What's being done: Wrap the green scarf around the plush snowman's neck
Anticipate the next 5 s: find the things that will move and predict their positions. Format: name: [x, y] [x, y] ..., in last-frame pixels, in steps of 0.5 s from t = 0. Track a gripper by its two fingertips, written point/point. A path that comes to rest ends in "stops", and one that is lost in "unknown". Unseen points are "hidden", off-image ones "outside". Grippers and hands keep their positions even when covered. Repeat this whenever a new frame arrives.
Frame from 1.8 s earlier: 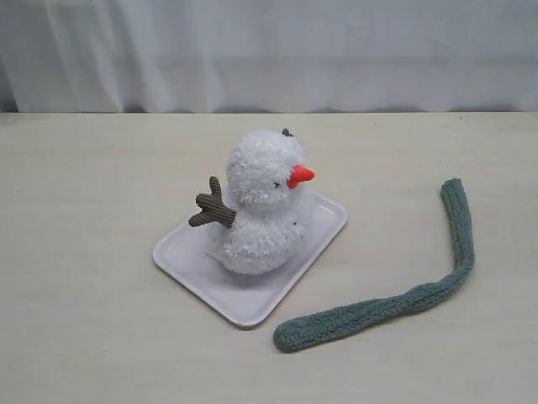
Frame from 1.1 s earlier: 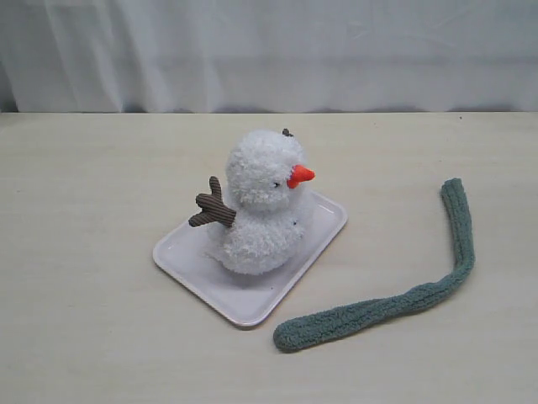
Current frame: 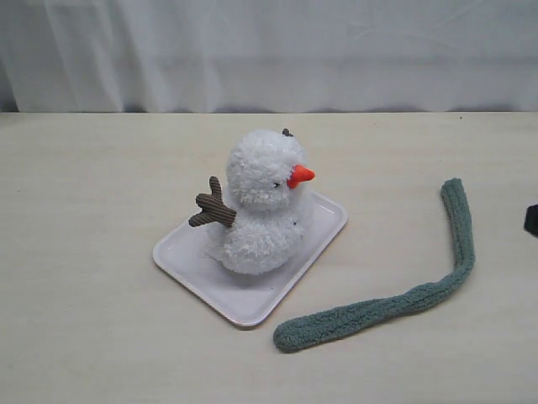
green scarf: [407, 297] [407, 297] [407, 297] [394, 241] [380, 184] [347, 157] [274, 200] [266, 189] [264, 196] stops
robot's right gripper: [536, 217]/outside [441, 268]/[498, 289] [424, 277]/[474, 303] [439, 284]/[446, 288] [467, 189]/[471, 189] [310, 101]/[313, 95] [261, 134]/[258, 131] [247, 104]/[244, 101] [251, 129]/[242, 114] [265, 149]/[266, 98] [254, 151]/[283, 108]

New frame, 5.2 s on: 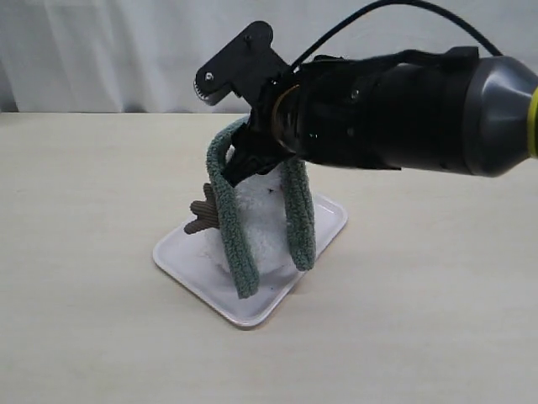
green scarf: [261, 199] [266, 198] [266, 197] [266, 197] [266, 197] [266, 196] [267, 188] [265, 173] [267, 182] [263, 197] [265, 201]
robot's right gripper: [249, 141]/[287, 107] [284, 152]/[331, 136] [289, 178]/[331, 158] [295, 166]/[340, 148] [296, 191]/[334, 180] [291, 208]/[328, 196] [306, 209]/[310, 207] [316, 118]/[319, 115] [325, 161]/[328, 158] [306, 190]/[339, 159] [274, 132]/[289, 124]

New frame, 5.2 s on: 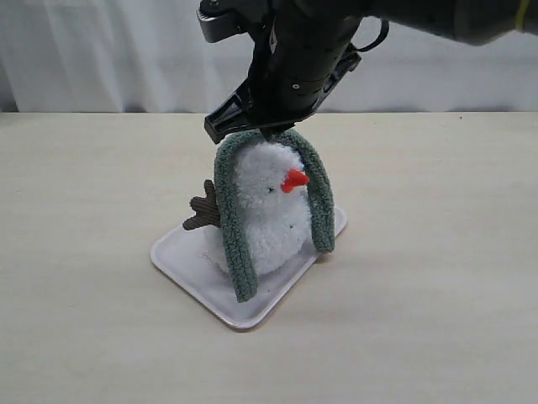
green scarf: [266, 202] [267, 200] [265, 198] [265, 197] [272, 201] [284, 207] [291, 212] [284, 210] [284, 210] [286, 211] [294, 213]
white plush snowman: [257, 210] [257, 207] [256, 207] [256, 207] [264, 209] [276, 212] [285, 214] stops
white rectangular tray: [249, 252] [249, 252] [249, 252] [249, 252] [253, 254] [261, 257] [267, 259] stops
robot's right gripper: [267, 133]/[270, 131] [251, 141]/[254, 140] [246, 140]/[249, 137] [237, 109]/[260, 101] [225, 146]/[247, 137] [218, 173]/[237, 161] [218, 183]/[246, 160] [227, 175]/[262, 152] [250, 288]/[287, 257] [273, 275]/[306, 251] [293, 274]/[297, 272]

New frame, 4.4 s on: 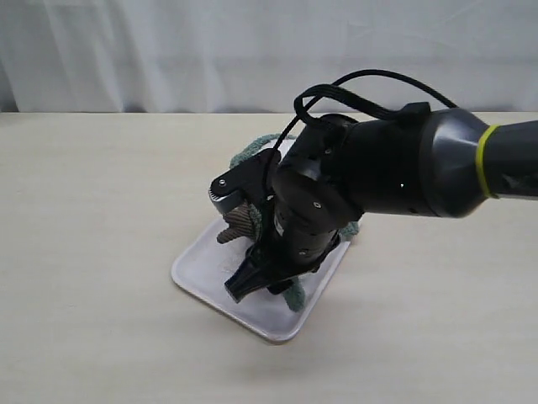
green scarf: [284, 210] [292, 212] [299, 213] [301, 212] [296, 217] [294, 222] [294, 225] stops
robot's right gripper: [269, 279]/[302, 254] [285, 273]/[293, 267] [341, 270]/[343, 266] [341, 291]/[343, 287] [334, 284]/[353, 248] [255, 126]/[259, 123] [248, 149]/[251, 147] [248, 169]/[251, 168] [244, 157]/[251, 153] [384, 118]/[423, 105] [382, 177]/[409, 162]

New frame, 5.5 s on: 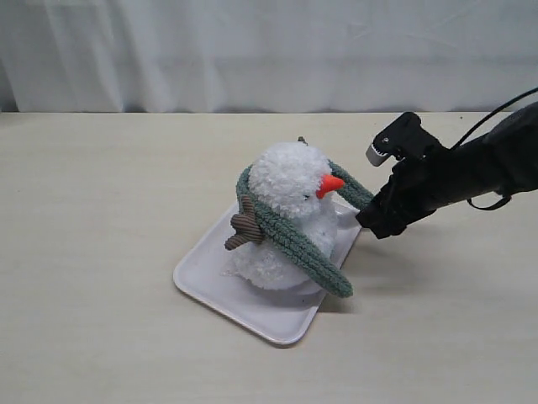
robot's right gripper: [362, 221]/[386, 197] [352, 208]/[375, 182] [354, 201]/[361, 192] [353, 193]/[356, 191] [344, 250]/[346, 248] [351, 281]/[353, 279] [344, 292]/[366, 272] [315, 315]/[334, 284] [316, 295]/[340, 266] [324, 299]/[336, 286] [332, 276]/[333, 273]

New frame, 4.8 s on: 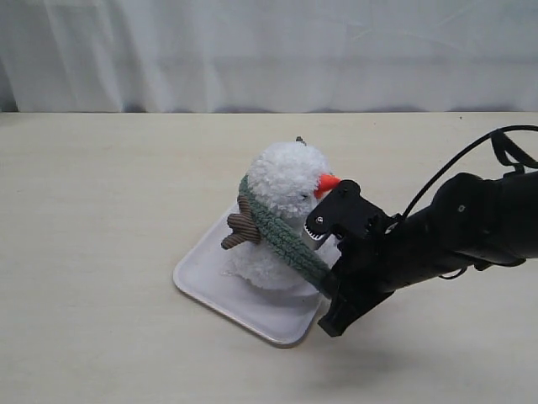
green scarf: [296, 231] [299, 226] [300, 223] [303, 225] [306, 227] [309, 229] [310, 228] [304, 227] stops
robot's right gripper: [329, 288]/[330, 286] [343, 271]/[344, 267] [351, 254]/[351, 250] [355, 268]/[355, 264] [363, 264]/[361, 261] [370, 265]/[369, 262] [375, 262]/[373, 259] [382, 287]/[378, 239] [379, 203]/[413, 181] [341, 221]/[368, 197] [334, 229]/[357, 207]

